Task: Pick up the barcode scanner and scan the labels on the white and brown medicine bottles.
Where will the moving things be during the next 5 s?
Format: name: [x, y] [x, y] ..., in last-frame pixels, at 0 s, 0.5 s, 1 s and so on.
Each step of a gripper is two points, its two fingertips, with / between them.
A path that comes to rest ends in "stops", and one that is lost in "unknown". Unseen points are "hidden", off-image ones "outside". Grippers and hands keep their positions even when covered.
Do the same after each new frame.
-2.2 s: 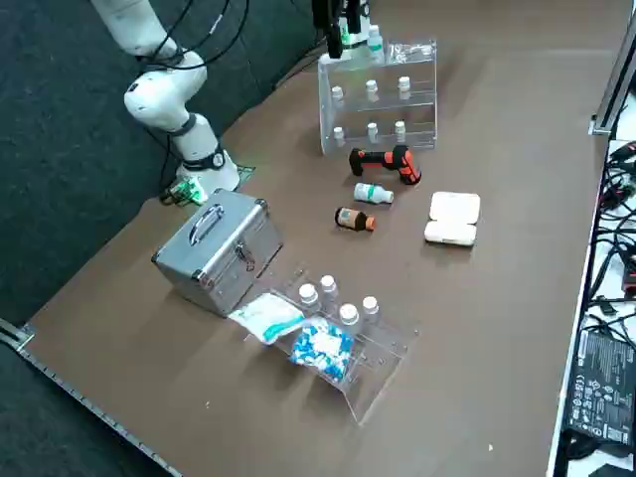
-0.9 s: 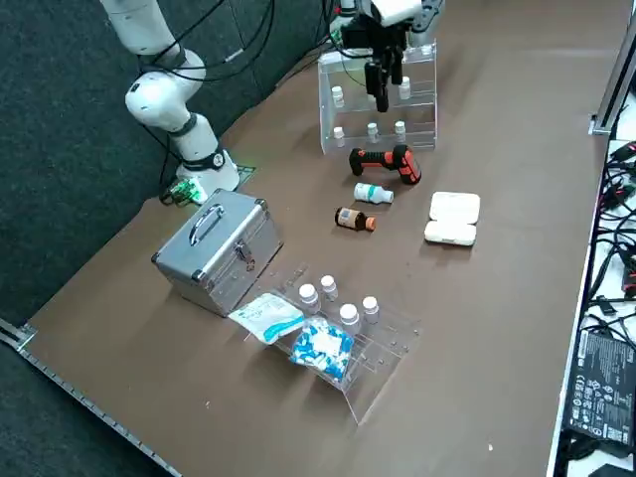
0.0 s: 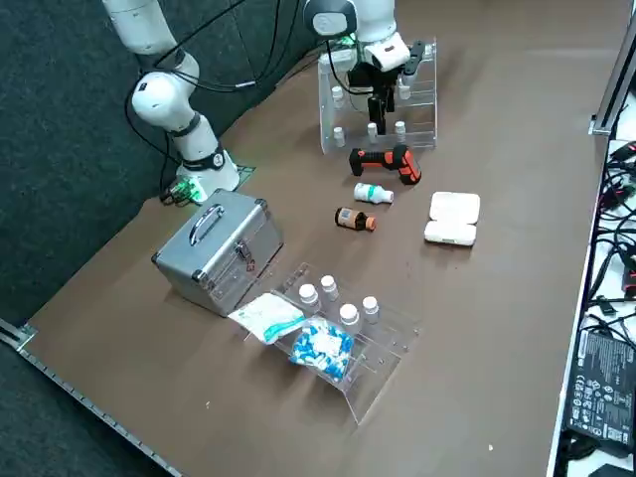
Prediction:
black and orange barcode scanner: [388, 162] [388, 162] [388, 162] [388, 162] [388, 162] [388, 162] [388, 162] [388, 163] [383, 155] [377, 146] [366, 147]
gripper: [382, 135]/[390, 113] [375, 144]/[386, 123] [374, 155]/[386, 135] [372, 159]/[384, 139] [369, 162]/[381, 143] [372, 171]/[384, 151] [373, 175]/[384, 156] [374, 177]/[382, 164] [372, 171]/[378, 162] [366, 157]/[373, 148] [347, 160]/[354, 151]

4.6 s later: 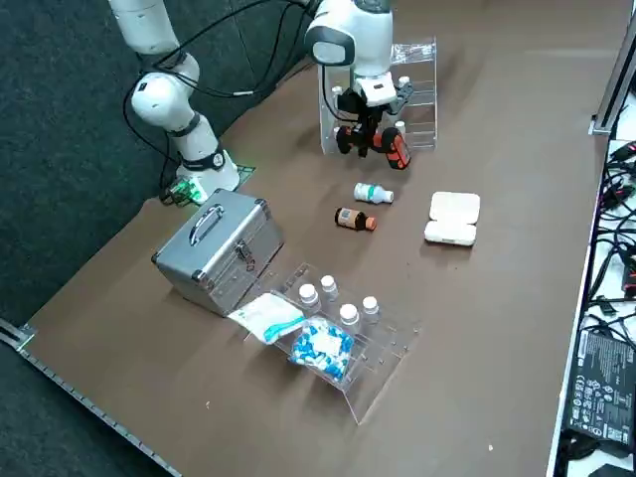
black and orange barcode scanner: [376, 144] [364, 148] [353, 152] [342, 156] [342, 156] [336, 161] [327, 169] [324, 173] [326, 172] [328, 172] [349, 165]
gripper: [364, 156]/[371, 147] [344, 160]/[351, 152] [332, 165]/[339, 156] [328, 166]/[336, 157] [328, 166]/[336, 158] [327, 165]/[334, 156] [315, 178]/[323, 169] [308, 185]/[316, 175] [305, 189]/[313, 180] [311, 185]/[319, 176] [341, 160]/[347, 150]

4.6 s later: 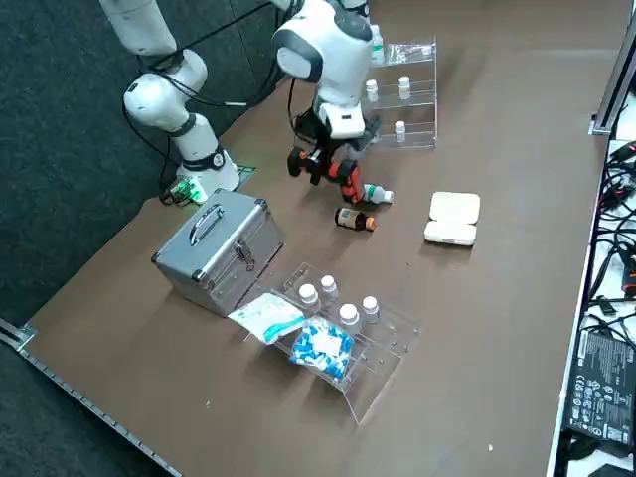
black and orange barcode scanner: [328, 172] [354, 163] [379, 154] [401, 148] [401, 155] [399, 160] stops
gripper: [315, 182]/[323, 172] [346, 157]/[351, 147] [376, 152]/[382, 143] [389, 161]/[394, 152] [390, 166]/[395, 157] [387, 171]/[393, 163] [386, 172]/[392, 163] [393, 164]/[405, 145] [399, 128]/[411, 108] [383, 94]/[393, 72] [368, 64]/[382, 40]

